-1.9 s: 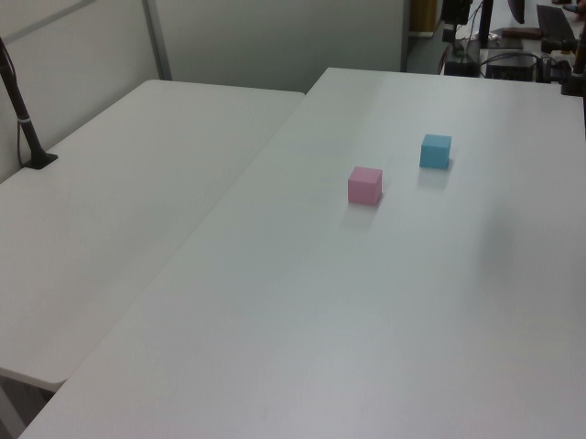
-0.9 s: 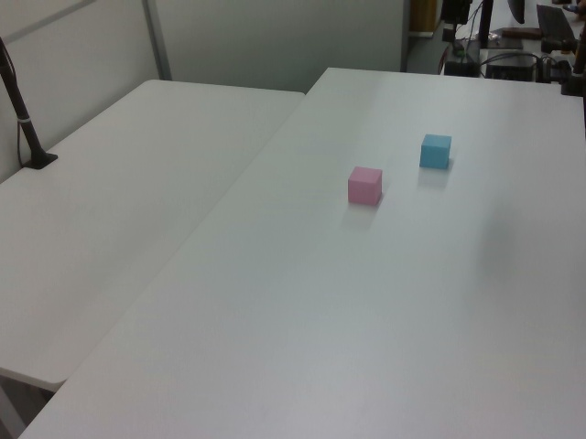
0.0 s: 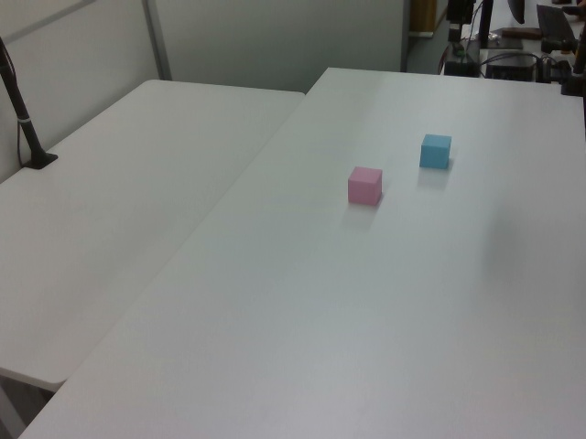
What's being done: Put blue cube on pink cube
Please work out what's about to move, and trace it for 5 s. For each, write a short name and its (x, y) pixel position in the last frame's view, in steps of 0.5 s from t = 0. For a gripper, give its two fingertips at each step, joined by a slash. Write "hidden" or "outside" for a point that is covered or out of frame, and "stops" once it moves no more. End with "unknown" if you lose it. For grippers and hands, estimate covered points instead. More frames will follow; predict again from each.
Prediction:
gripper: (465, 24)/(454, 42) (467, 25)/(456, 42) (468, 25)/(457, 42) (469, 24)/(458, 41) (475, 16)/(465, 32) (474, 34)/(465, 51) (457, 78)/(447, 96) (447, 107)/(437, 125) (443, 124)/(433, 142) (444, 139)/(435, 155) (444, 139)/(437, 151)

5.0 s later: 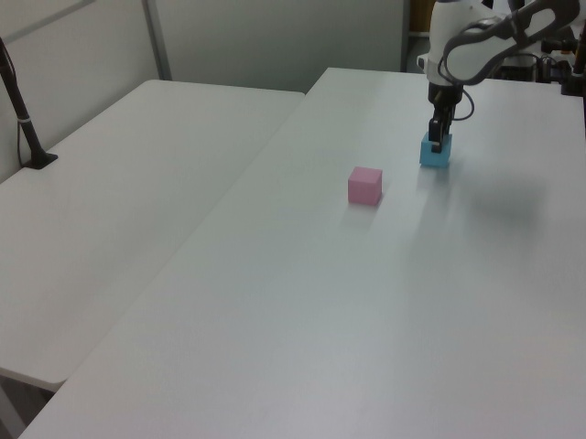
blue cube: (436, 150) (432, 103) (415, 75) (396, 95) (376, 133) (372, 152) (366, 161) stops
gripper: (443, 140)/(437, 152) (441, 96)/(433, 107) (424, 68)/(416, 77) (406, 86)/(397, 96) (386, 122)/(377, 133) (381, 141)/(372, 154) (376, 150)/(366, 163) (377, 147)/(363, 168) (391, 115)/(371, 135) (433, 50)/(410, 68) (464, 15)/(444, 32)

